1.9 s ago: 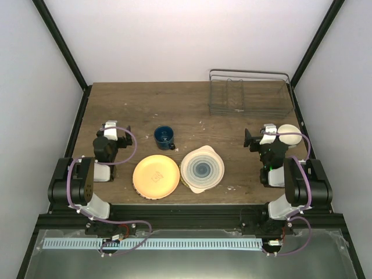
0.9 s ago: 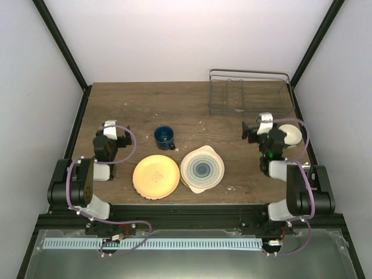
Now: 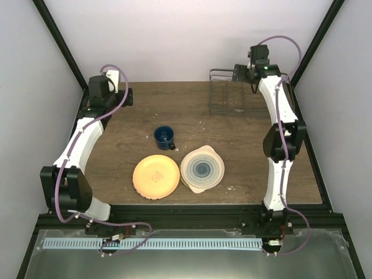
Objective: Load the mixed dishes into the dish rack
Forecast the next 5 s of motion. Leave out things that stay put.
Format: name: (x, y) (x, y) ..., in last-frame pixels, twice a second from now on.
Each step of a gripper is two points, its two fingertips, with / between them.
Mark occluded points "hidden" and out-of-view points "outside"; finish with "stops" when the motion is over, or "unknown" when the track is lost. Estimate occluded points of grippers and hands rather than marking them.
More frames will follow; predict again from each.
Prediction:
wire dish rack: (251, 94) (251, 94) (251, 94) (247, 95) (230, 99) (216, 105) (211, 110) stops
robot's left gripper: (109, 88)/(131, 90) (111, 95)/(133, 97) (112, 98)/(134, 100) (115, 101)/(136, 103) (115, 101)/(136, 104) (116, 106)/(137, 109) (115, 106)/(136, 109) (115, 106)/(136, 109) (125, 117)/(145, 120) (143, 131)/(161, 134) (151, 136)/(164, 139)
robot's right gripper: (235, 74)/(255, 78) (228, 95)/(247, 98) (226, 104)/(245, 107) (223, 108)/(241, 111) (204, 115)/(223, 117) (191, 123)/(210, 124) (186, 129)/(205, 129) (186, 128)/(206, 128) (188, 122)/(208, 120) (192, 104)/(214, 101) (192, 118)/(213, 115)

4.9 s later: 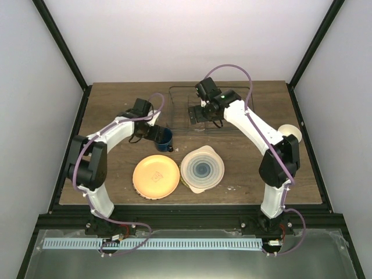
dark blue mug: (163, 139) (166, 142) (160, 119) (160, 103) (169, 100) (174, 99) (174, 98) (174, 98) (190, 90) (209, 82) (228, 96)
robot's left gripper: (150, 134)/(164, 137) (157, 138)/(158, 139) (153, 128)/(154, 128) (153, 99)/(154, 99) (163, 94)/(164, 94) (167, 96)/(168, 96) (168, 95)/(169, 95) (167, 94)/(169, 95) (162, 103)/(172, 104) (132, 96)/(152, 96) (130, 101)/(150, 100)
robot's right gripper: (192, 118)/(213, 115) (192, 118)/(214, 115) (189, 116)/(209, 114) (197, 105)/(202, 111) (193, 108)/(192, 114) (184, 107)/(182, 112) (182, 107)/(181, 110) (182, 107)/(182, 109) (199, 98)/(199, 99) (211, 78)/(213, 79) (231, 108)/(234, 109)

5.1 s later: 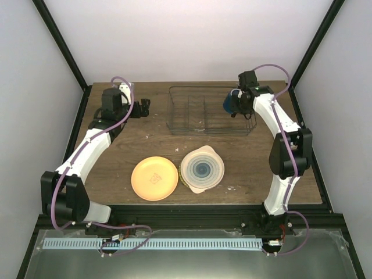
teal and white bowl: (289, 136) (289, 136) (289, 136) (289, 136) (289, 136) (289, 136) (289, 136) (288, 136) (286, 136) (280, 132) (261, 119)
robot's right gripper: (235, 108)/(237, 109) (237, 114)/(239, 115) (237, 112)/(239, 112) (233, 109)/(241, 109) (230, 101)/(241, 101) (263, 107)/(275, 110) (268, 131)/(279, 134) (271, 133)/(283, 136) (270, 136)/(280, 137) (273, 136)/(274, 136) (285, 110)/(286, 110)

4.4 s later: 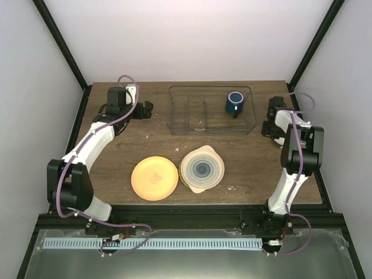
teal and white bowl: (285, 135) (266, 123) (247, 110) (227, 103) (204, 107) (186, 122) (183, 143) (188, 153) (194, 159) (195, 162) (195, 163)
robot's left gripper: (134, 105)/(153, 105) (135, 102)/(155, 103) (142, 101)/(159, 102) (148, 101)/(165, 102) (147, 102)/(164, 103) (127, 93)/(146, 92) (125, 98)/(144, 96) (125, 99)/(144, 97) (125, 102)/(144, 100) (125, 103)/(144, 101) (140, 118)/(159, 120)
robot's right gripper: (273, 136)/(274, 136) (282, 118)/(283, 118) (250, 96)/(251, 96) (215, 102)/(216, 102) (193, 110)/(193, 110) (176, 130)/(177, 130) (171, 157)/(172, 156) (179, 162)/(180, 161) (188, 171)/(189, 170) (186, 174)/(190, 170) (182, 157)/(192, 148)

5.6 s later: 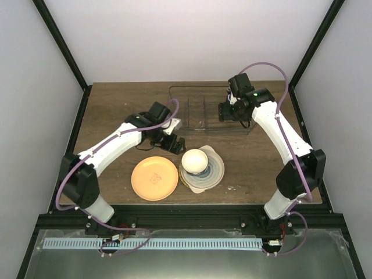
teal and white bowl: (195, 163) (195, 163) (195, 163) (195, 163) (194, 157) (190, 129) (188, 111) (190, 110) stops
robot's left gripper: (168, 145)/(185, 151) (179, 149)/(194, 155) (180, 157)/(189, 161) (183, 159)/(187, 161) (184, 159)/(185, 159) (191, 136)/(192, 136) (181, 109)/(182, 109) (184, 107)/(185, 107) stops
robot's right gripper: (220, 116)/(238, 116) (227, 107)/(245, 109) (228, 108)/(246, 109) (229, 108)/(247, 109) (229, 108)/(247, 109) (225, 108)/(241, 110) (213, 96)/(226, 101) (203, 103)/(213, 108) (197, 108)/(208, 114) (193, 109)/(202, 113) (193, 108)/(199, 112)

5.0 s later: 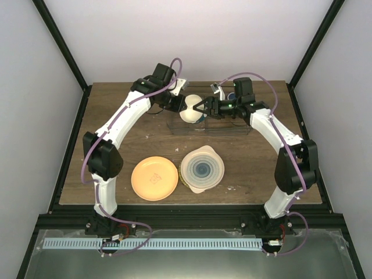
teal and white bowl: (192, 109) (192, 112) (193, 112) (205, 104) (219, 109) (227, 114) (227, 116) (228, 117) (227, 118) (226, 118) (223, 119)
robot's left gripper: (185, 108)/(185, 108) (184, 109)/(185, 109) (181, 108)/(190, 110) (165, 106)/(179, 109) (152, 103)/(168, 106) stops
robot's right gripper: (193, 108)/(199, 112) (193, 109)/(199, 113) (193, 111)/(200, 115) (202, 103)/(213, 105) (217, 103)/(231, 104) (218, 116)/(233, 112) (221, 119)/(235, 114) (224, 121)/(237, 114) (222, 122)/(237, 113) (215, 125)/(232, 115) (209, 125)/(227, 117)

